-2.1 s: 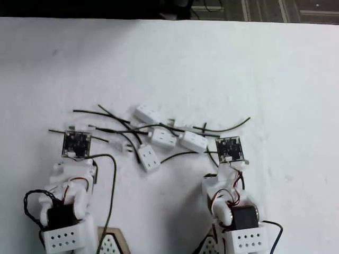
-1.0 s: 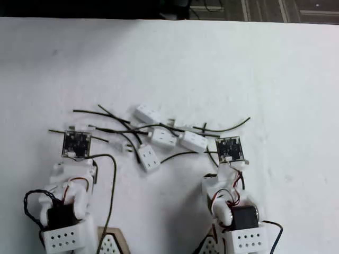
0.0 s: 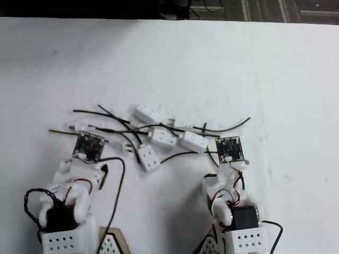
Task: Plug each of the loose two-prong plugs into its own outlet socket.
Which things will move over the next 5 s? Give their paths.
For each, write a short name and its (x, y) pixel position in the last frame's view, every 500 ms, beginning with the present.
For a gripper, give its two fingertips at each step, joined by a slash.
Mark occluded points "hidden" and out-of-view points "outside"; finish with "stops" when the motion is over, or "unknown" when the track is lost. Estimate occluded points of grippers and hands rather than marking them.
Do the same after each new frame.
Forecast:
white two-prong plug with cord: (121, 146) (121, 146) (121, 146) (121, 146) (121, 146) (121, 146) (121, 146) (121, 146) (121, 144) (117, 149) (99, 177)
white two-prong plug with cord: (81, 129) (81, 129) (81, 129) (81, 129) (81, 129) (81, 129) (81, 129) (81, 129) (81, 129) (77, 136) (64, 159)
left gripper: (86, 149)/(91, 151) (83, 144)/(88, 146) (81, 143)/(86, 145) (77, 142)/(82, 144) (77, 140)/(83, 143) (100, 137)/(106, 145) (120, 140)/(128, 163) (138, 142)/(139, 175) (146, 140)/(145, 169) (149, 143)/(146, 165) (141, 151)/(144, 168)

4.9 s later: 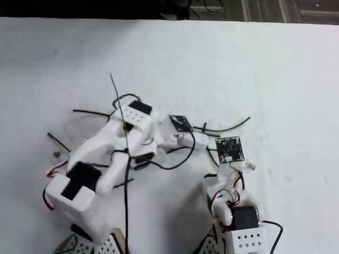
white outlet socket with cord: (144, 159) (147, 176) (143, 170) (140, 164) (140, 160) stops
left gripper: (143, 149)/(145, 164) (132, 161)/(137, 183) (132, 157)/(139, 179) (133, 154)/(141, 174) (134, 151)/(145, 169) (133, 151)/(145, 170) (124, 150)/(140, 169) (99, 148)/(119, 163) (90, 152)/(112, 163) stops
right gripper: (221, 168)/(227, 168) (221, 168)/(227, 168) (221, 168)/(227, 168) (221, 168)/(227, 168) (221, 168)/(227, 168) (221, 168)/(227, 168) (221, 168)/(227, 168) (224, 167)/(230, 166) (236, 162)/(241, 161) (237, 162)/(243, 159) (233, 160)/(247, 148)

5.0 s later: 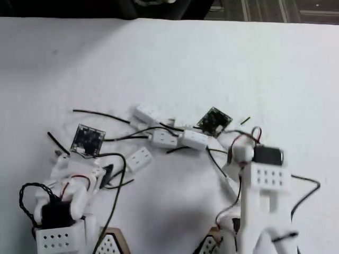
white two-prong plug with cord: (244, 162) (244, 162) (244, 162) (244, 162) (245, 160) (244, 151) (228, 132) (205, 142) (181, 153) (162, 161) (157, 158)
left gripper: (90, 152)/(113, 164) (89, 152)/(113, 162) (89, 152)/(113, 162) (89, 152)/(113, 162) (89, 152)/(113, 162) (87, 150)/(113, 159) (84, 141)/(115, 147) (100, 136)/(132, 146) (116, 131)/(149, 144) (126, 128)/(160, 142) (100, 128)/(137, 135)
right gripper: (233, 160)/(247, 148) (235, 164)/(251, 149) (239, 168)/(252, 153) (241, 167)/(249, 157) (241, 164)/(248, 157) (240, 155)/(247, 148) (225, 136)/(232, 131) (202, 145)/(208, 139) (179, 154)/(185, 148) (159, 161)/(165, 155) (155, 159)/(161, 153)

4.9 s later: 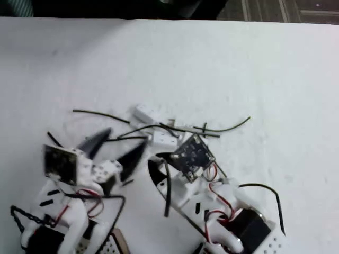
white outlet socket with cord: (139, 160) (139, 160) (139, 160) (139, 160) (139, 160) (139, 162) (139, 163) (140, 155) (153, 118) (181, 81) (194, 84)
white two-prong plug with cord: (158, 161) (153, 147) (146, 147) (145, 147) (145, 149) (144, 155) (142, 156) (142, 147) (158, 109) (188, 70) (201, 72)
left gripper: (111, 128)/(148, 139) (64, 131)/(101, 128) (53, 144)/(86, 140) (51, 147)/(83, 142) stops
right gripper: (156, 161)/(162, 155) (150, 150)/(157, 145) (143, 150)/(149, 145) (142, 151)/(148, 145) (142, 152)/(149, 147) (141, 158)/(148, 153) (139, 159)/(145, 154) (139, 150)/(145, 144) (154, 112)/(162, 107) (184, 72)/(192, 69) (195, 74)/(207, 70)

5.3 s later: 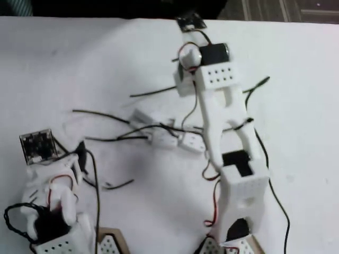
white outlet socket with cord: (189, 85) (197, 84) stops
white outlet socket with cord: hidden hidden hidden (236, 188) (234, 174) (232, 153) (231, 145) (213, 143) (190, 141) (164, 153) (149, 160)
white two-prong plug with cord: (197, 76) (204, 78) stops
white two-prong plug with cord: (181, 125) (181, 125) (181, 125) (181, 125) (181, 123) (180, 116) (178, 105) stops
right gripper: (189, 78)/(206, 72) (199, 117)/(216, 111) (215, 160)/(231, 150) (221, 171)/(234, 162) (225, 162)/(233, 155) (228, 143)/(234, 137) (228, 132)/(234, 126) (209, 132)/(216, 126) (188, 132)/(194, 126) (163, 142)/(173, 132) (157, 139)/(169, 127)

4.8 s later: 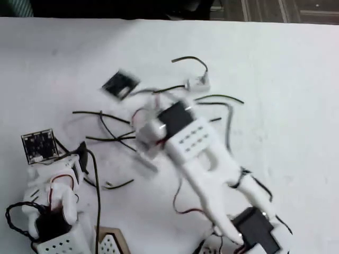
white two-prong plug with cord: (178, 105) (178, 105) (178, 105) (178, 104) (178, 104) (176, 105) (181, 105) (200, 112) (216, 134) (228, 153) (228, 155)
right gripper: (148, 148)/(160, 135) (169, 126)/(182, 116) (177, 110)/(193, 104) (178, 99)/(193, 105) (180, 96)/(189, 105) (179, 97)/(185, 104) (185, 97)/(191, 101) (202, 103)/(209, 106) (216, 125)/(223, 128) (227, 145)/(234, 147) (225, 152)/(233, 153)

